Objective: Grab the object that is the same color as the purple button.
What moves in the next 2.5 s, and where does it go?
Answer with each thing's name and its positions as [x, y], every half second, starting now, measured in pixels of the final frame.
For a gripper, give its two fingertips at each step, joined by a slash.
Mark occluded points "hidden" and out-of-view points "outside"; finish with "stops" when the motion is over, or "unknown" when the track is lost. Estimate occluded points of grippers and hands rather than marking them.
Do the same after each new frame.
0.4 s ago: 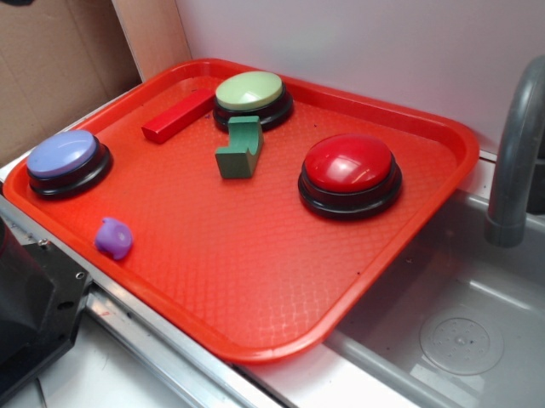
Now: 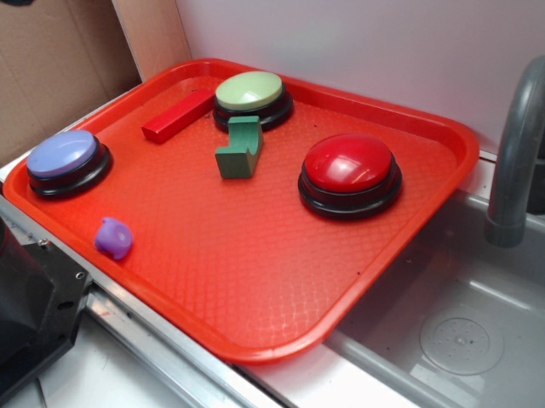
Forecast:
robot's right gripper: outside/[25, 8] [25, 74]/[70, 90] [54, 165]/[100, 183] [78, 220]/[123, 244] [102, 240]/[142, 262] [110, 245]/[141, 261]

